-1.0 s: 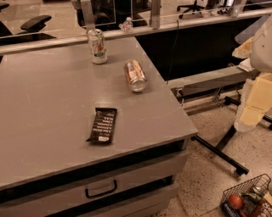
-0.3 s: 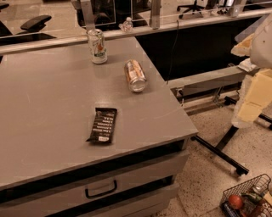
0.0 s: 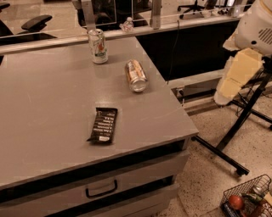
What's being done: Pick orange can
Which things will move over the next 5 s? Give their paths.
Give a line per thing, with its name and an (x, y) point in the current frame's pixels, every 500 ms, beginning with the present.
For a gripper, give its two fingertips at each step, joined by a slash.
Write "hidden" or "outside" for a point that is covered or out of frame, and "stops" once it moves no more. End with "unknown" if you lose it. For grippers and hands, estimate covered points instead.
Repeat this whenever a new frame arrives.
orange can: (136, 76) (136, 76) (136, 76) (136, 76) (136, 76) (136, 76) (136, 76) (136, 76) (136, 76) (137, 74) (140, 70)
robot gripper with yellow fingers: (219, 103)/(224, 46) (195, 75)/(218, 43) (178, 60)/(218, 45) (164, 60)/(211, 47) (149, 58)/(204, 53) (134, 58)/(190, 56) (120, 59)/(175, 58) (115, 64)/(167, 61) (115, 69)/(161, 66) (125, 72)/(148, 69) (128, 67)/(149, 64)

